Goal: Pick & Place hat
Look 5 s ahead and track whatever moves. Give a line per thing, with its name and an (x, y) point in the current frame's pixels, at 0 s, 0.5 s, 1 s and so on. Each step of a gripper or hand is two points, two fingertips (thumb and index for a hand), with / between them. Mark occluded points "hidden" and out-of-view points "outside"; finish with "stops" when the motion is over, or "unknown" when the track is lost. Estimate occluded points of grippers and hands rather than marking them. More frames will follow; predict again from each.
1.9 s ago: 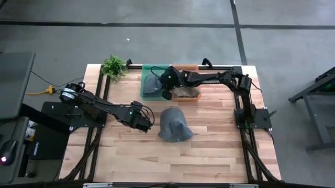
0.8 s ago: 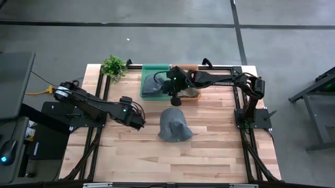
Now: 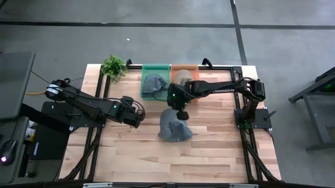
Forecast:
robot's left gripper: (134, 108)/(134, 108) (140, 112)/(140, 112) (148, 128)/(148, 128) (154, 123)/(154, 123) (159, 128)/(160, 127) (161, 132)/(168, 131) (162, 131)/(170, 130) (161, 132)/(169, 130) (165, 131)/(166, 131) (166, 131)/(166, 131) (170, 133)/(170, 133)
robot's right gripper: (172, 110)/(172, 110) (186, 125)/(186, 125) (190, 131)/(190, 131) (194, 137)/(194, 137) (195, 139)/(195, 139) (203, 143)/(202, 138) (209, 143)/(210, 135) (212, 148)/(214, 140) (213, 149)/(215, 141) (210, 147)/(213, 140) (201, 147)/(201, 139)

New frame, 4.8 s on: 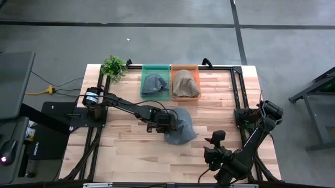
blue-grey bucket hat: (180, 127) (183, 125) (186, 123) (189, 122) (189, 125) (190, 125) (191, 125) (193, 124) stops
robot's left gripper: (168, 132)/(168, 132) (174, 133)/(174, 133) (179, 130)/(179, 130) (179, 132)/(179, 132) (179, 135)/(179, 135) (180, 136)/(180, 136) (181, 136)/(181, 136) (181, 134)/(181, 134) (183, 133)/(183, 133) stops
robot's right gripper: (205, 146)/(206, 138) (198, 142)/(198, 135) (196, 137)/(195, 130) (197, 133)/(196, 126) (200, 137)/(198, 131) (201, 132)/(199, 127) (201, 128)/(200, 124) (204, 131)/(202, 126) (201, 128)/(200, 123) (198, 124)/(197, 121) (199, 124)/(199, 123)

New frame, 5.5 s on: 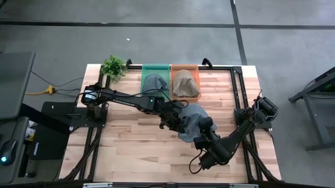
blue-grey bucket hat: (195, 123) (194, 128) (194, 131) (197, 130) (196, 130) (195, 129) (195, 128) (194, 126) (191, 122) (177, 113) (160, 92)
robot's left gripper: (184, 132)/(184, 132) (184, 132)/(184, 132) (182, 131)/(187, 131) (177, 130)/(183, 130) (170, 118)/(176, 120) (166, 108)/(172, 111) (174, 109)/(178, 113) (167, 109)/(170, 113) (157, 109)/(159, 112) (149, 107)/(150, 110) (143, 109)/(143, 112)
robot's right gripper: (199, 124)/(199, 124) (199, 124)/(199, 124) (199, 124)/(199, 124) (200, 124)/(200, 124) (201, 123)/(201, 123) (201, 122)/(201, 122) (200, 120)/(200, 120) (200, 119)/(200, 119) (198, 115)/(198, 115) (184, 104)/(184, 104) (169, 83)/(169, 83)

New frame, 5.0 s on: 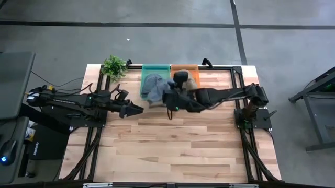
blue-grey bucket hat: (160, 92) (158, 82) (156, 78) (155, 77) (155, 77) (155, 76) (155, 76) (155, 76) stops
robot's left gripper: (143, 109)/(143, 112) (143, 94)/(143, 96) (137, 79)/(142, 83) (145, 75)/(151, 83) (153, 69)/(159, 77) (153, 65)/(158, 73) (155, 66)/(159, 73) (155, 67)/(155, 68) (153, 68)/(153, 68) (153, 68)/(153, 68) (151, 66)/(151, 66)
robot's right gripper: (169, 83)/(169, 83) (167, 68)/(167, 68) (165, 63)/(165, 63) (163, 60)/(163, 60) (163, 61)/(163, 61) (162, 62)/(162, 62) (161, 63)/(161, 63) (159, 64)/(159, 64) (159, 65)/(159, 65) (158, 69)/(158, 64) (157, 73)/(157, 67)

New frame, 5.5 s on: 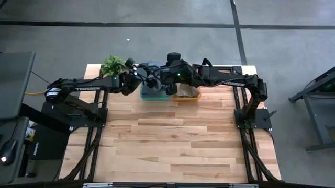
blue-grey bucket hat: (154, 73) (154, 68) (154, 68) (154, 68) (154, 69) (156, 71) (158, 72) (159, 75) (159, 77) stops
human hand: outside outside outside (118, 187)/(117, 182) (121, 185)/(121, 179) (126, 183)/(128, 174) (130, 182)/(132, 172) (131, 182)/(135, 172) (130, 183)/(134, 172) (128, 185)/(132, 174) (126, 186)/(130, 177)
robot's left gripper: (149, 64)/(149, 64) (148, 62)/(148, 62) (149, 63)/(149, 63) (149, 62)/(149, 62) (152, 65)/(152, 65) (155, 66)/(155, 66) (155, 64)/(155, 64) (156, 69)/(156, 69) (155, 70)/(157, 73) (151, 65)/(154, 71) (153, 69)/(156, 75)
robot's right gripper: (160, 74)/(160, 67) (169, 70)/(170, 62) (182, 70)/(184, 63) (183, 71)/(185, 64) stops

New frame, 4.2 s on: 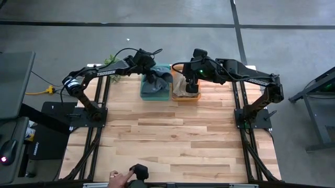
human hand: (129, 183)/(133, 171) (127, 185)/(131, 176) (126, 187)/(129, 178) (124, 187)/(128, 180) (122, 187)/(126, 182) outside outside outside outside outside outside
robot's left gripper: (153, 67)/(156, 72) (150, 67)/(154, 72) (152, 68)/(155, 74) (152, 65)/(155, 71) (151, 65)/(155, 71) (149, 72)/(153, 75) (144, 77)/(149, 78) (136, 81)/(142, 81) (136, 94)/(141, 94) (135, 102)/(140, 101) (136, 105)/(140, 105)
robot's right gripper: (182, 73)/(184, 66) (182, 73)/(184, 65) (182, 73)/(184, 66) (182, 73)/(184, 66) (182, 72)/(184, 65) (180, 70)/(182, 65) (174, 73)/(174, 72) (170, 77)/(170, 77) (169, 79)/(169, 79) (165, 83)/(165, 83) (162, 86)/(162, 86)

